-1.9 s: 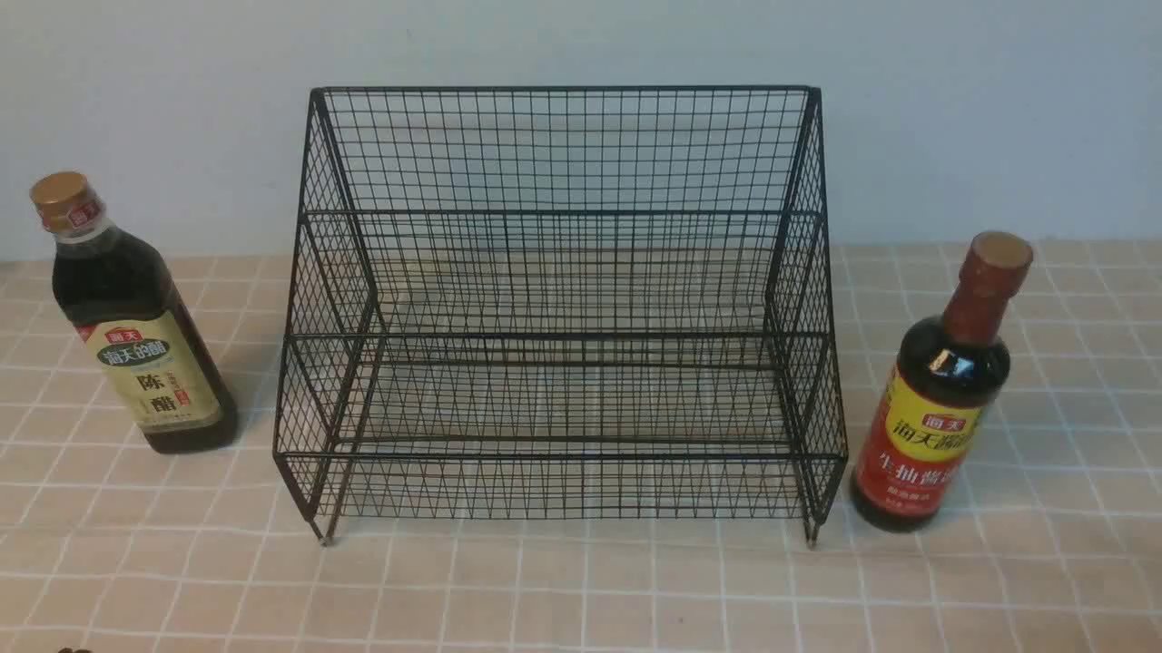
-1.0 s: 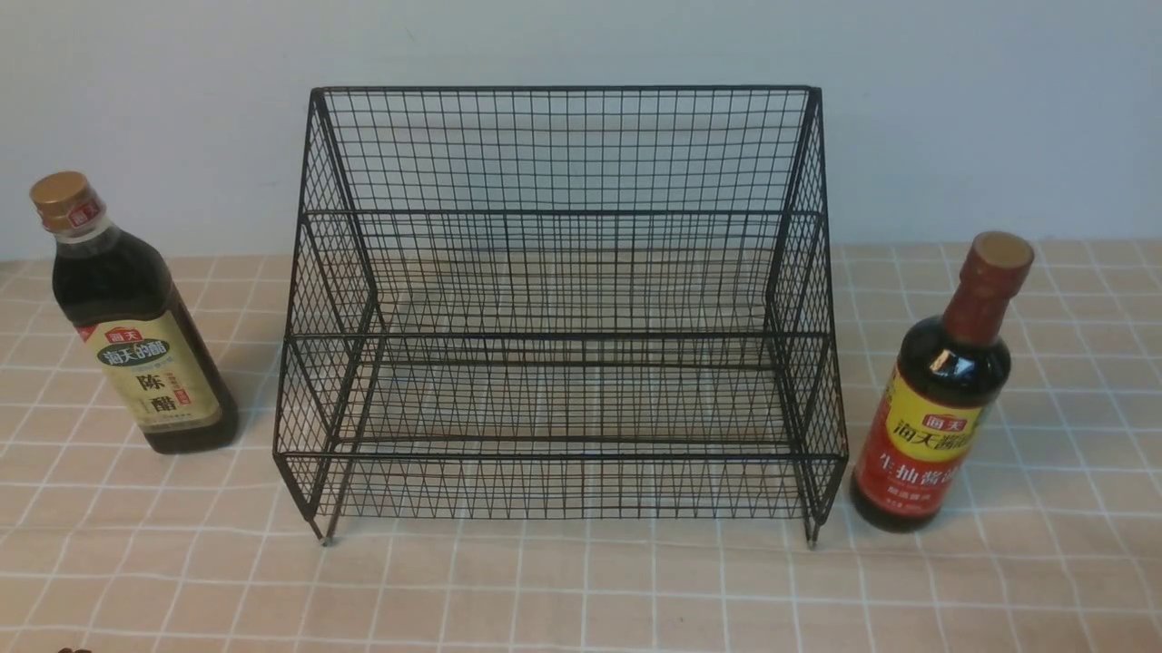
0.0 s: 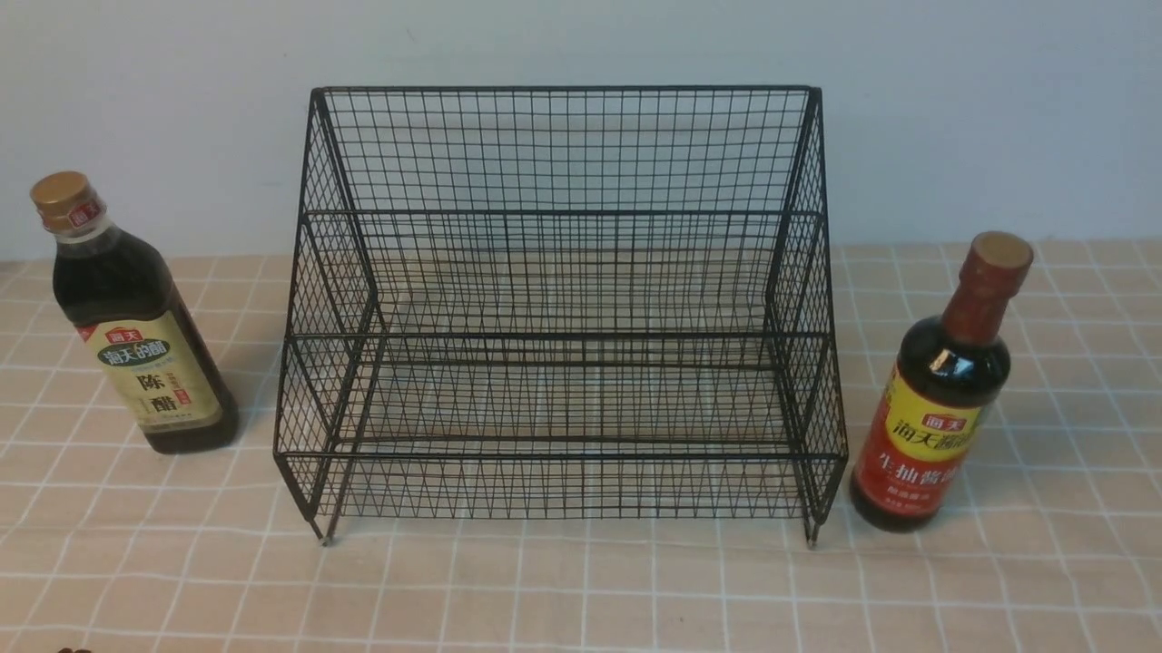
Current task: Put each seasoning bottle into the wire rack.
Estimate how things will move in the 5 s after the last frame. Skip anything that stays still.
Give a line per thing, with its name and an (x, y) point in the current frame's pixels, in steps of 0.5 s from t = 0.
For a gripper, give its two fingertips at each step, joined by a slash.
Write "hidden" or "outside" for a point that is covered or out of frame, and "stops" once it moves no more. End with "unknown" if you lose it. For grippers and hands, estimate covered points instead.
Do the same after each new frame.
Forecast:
soy sauce bottle with red and yellow label: (937, 397) (937, 397) (937, 397) (975, 337) (1047, 167) (998, 148) (852, 235) (791, 300) (785, 342) (781, 357) (782, 361)
robot's right gripper: outside (1112, 116)/(1156, 111) (923, 242)/(1006, 231) (934, 272)/(976, 262) outside outside (734, 57)/(772, 34) (726, 128)/(762, 108) (727, 229)/(760, 207) (721, 233)/(757, 214) (768, 122)/(828, 94)

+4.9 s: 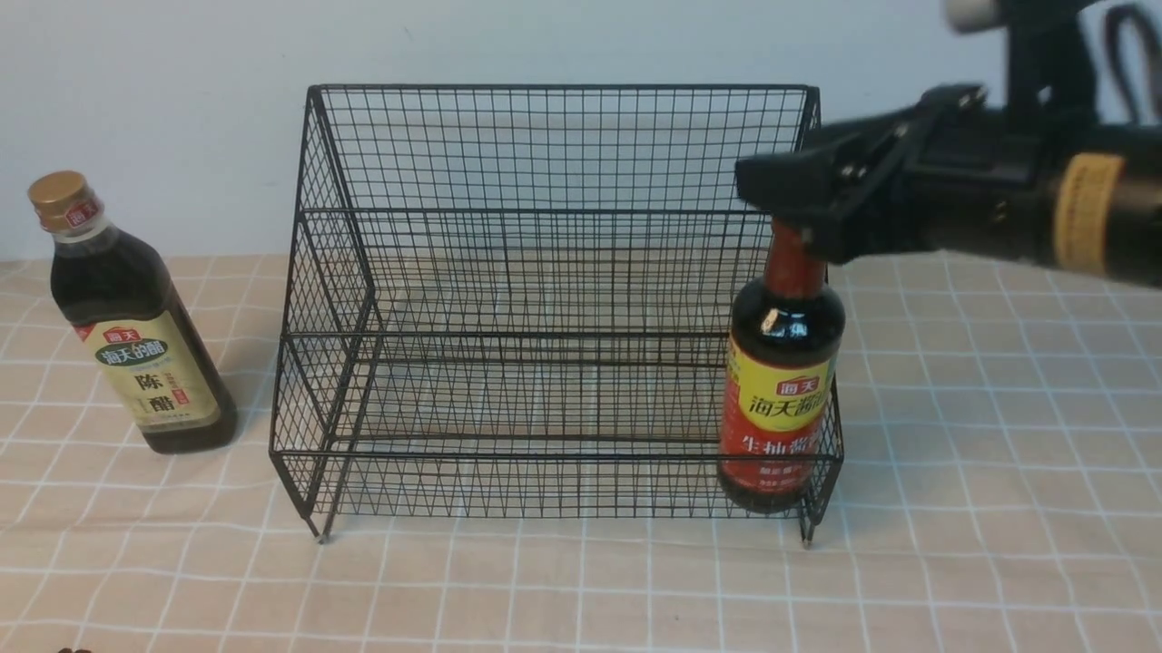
robot's left gripper: outside outside outside outside outside outside outside outside outside (28, 567)/(28, 567) outside
robot's right gripper: (746, 160)/(804, 134) outside outside (1090, 189)/(1090, 189) outside outside outside stops

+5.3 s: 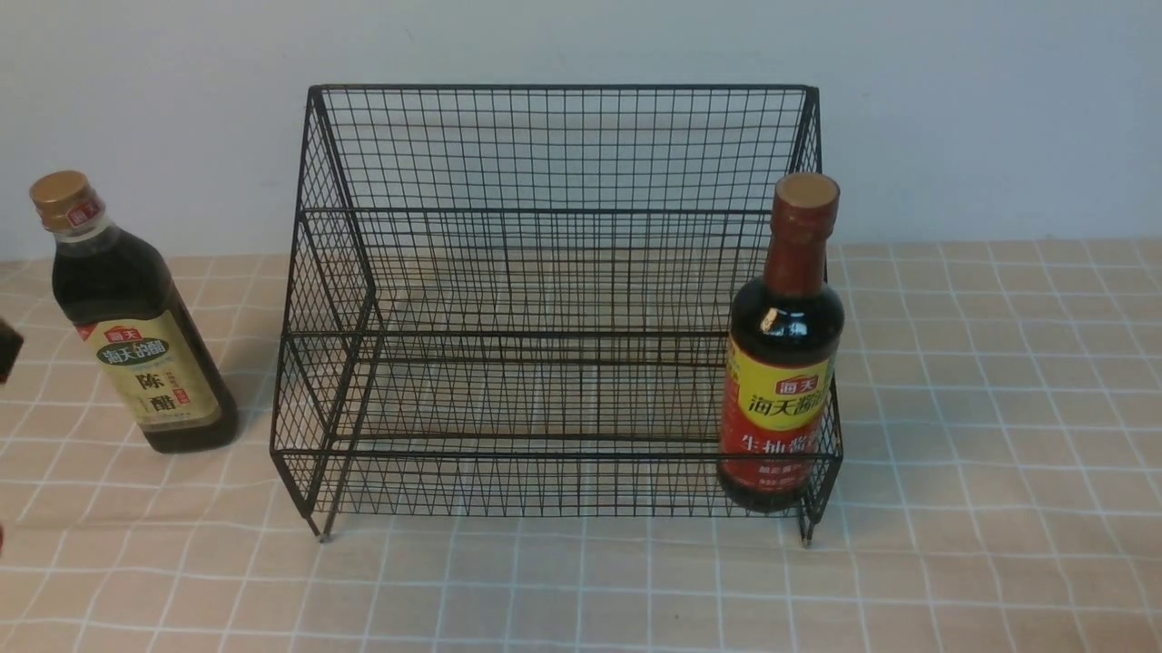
vinegar bottle with cream label: (136, 326) (136, 326) (136, 326) (130, 326) (114, 325) (150, 229) (185, 132) (253, 163) (321, 193) (363, 235) (385, 278)
robot's left gripper: outside outside outside/(72, 97) (36, 205)/(135, 190) (53, 188)/(110, 181) outside outside outside (265, 6)/outside (318, 128)/(367, 119) (315, 110)/(389, 113)

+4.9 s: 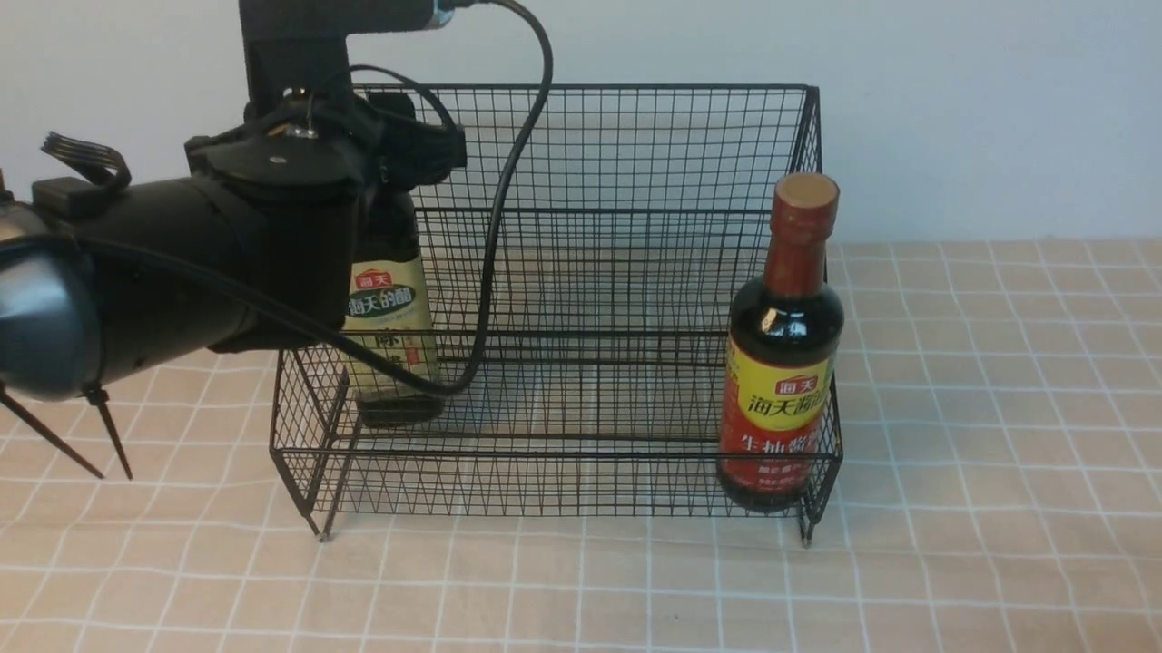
robot's left gripper: (323, 120)/(386, 117) outside outside (713, 234)/(713, 234) (386, 289)/(386, 289) (404, 295)/(404, 295) (398, 320)/(398, 320) (382, 302)/(382, 302) (358, 340)/(358, 340) (240, 278)/(240, 278) (34, 285)/(34, 285)

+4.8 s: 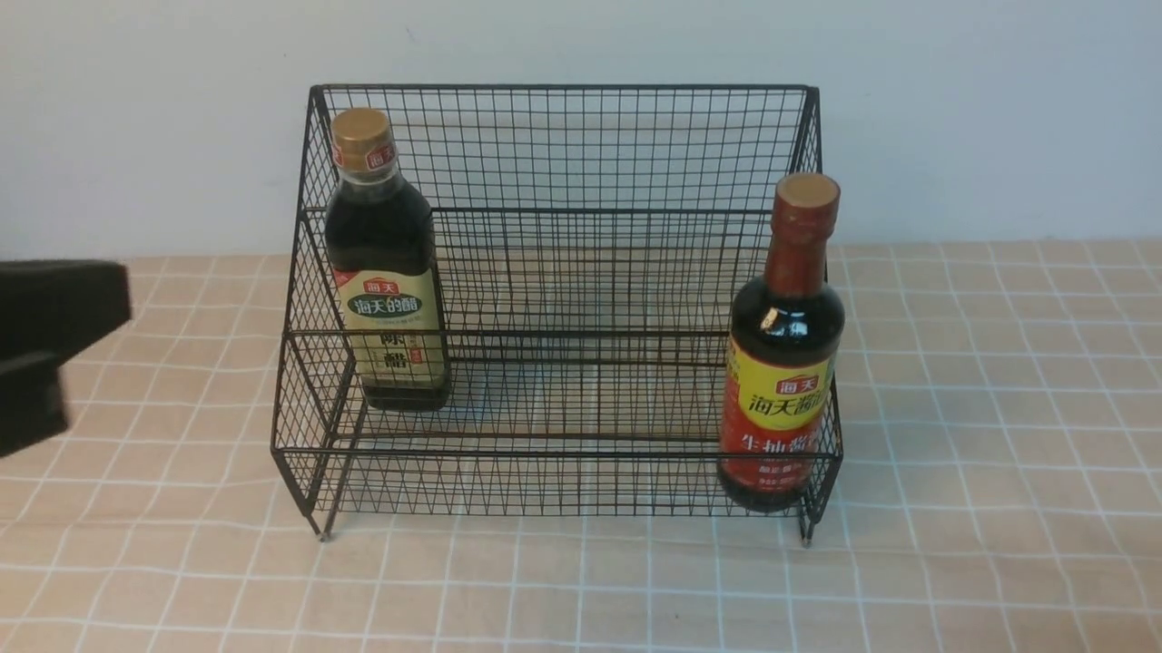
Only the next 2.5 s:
robot's left gripper: (109, 289)/(109, 289) (19, 296)/(19, 296) outside outside stops

